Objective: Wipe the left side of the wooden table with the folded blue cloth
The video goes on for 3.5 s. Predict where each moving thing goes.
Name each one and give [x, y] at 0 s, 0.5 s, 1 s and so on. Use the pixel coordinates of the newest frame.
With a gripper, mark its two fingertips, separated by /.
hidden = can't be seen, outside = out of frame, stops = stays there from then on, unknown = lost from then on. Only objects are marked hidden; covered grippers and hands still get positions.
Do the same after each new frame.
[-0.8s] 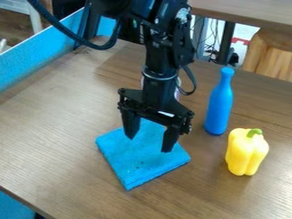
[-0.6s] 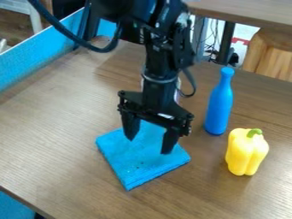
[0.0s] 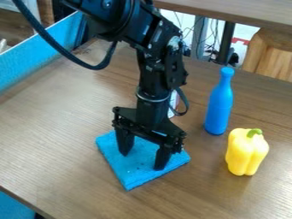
folded blue cloth: [141, 151] [131, 145] [113, 131] [84, 109] [64, 99] [64, 99] [57, 111] [52, 128]
black robot gripper: [125, 155]/[158, 170] [114, 152]/[146, 164] [97, 138]/[127, 144] [71, 117]/[101, 120] [51, 106]/[81, 107] [51, 106]/[81, 108] [44, 119]/[74, 122] [35, 133]/[68, 134]

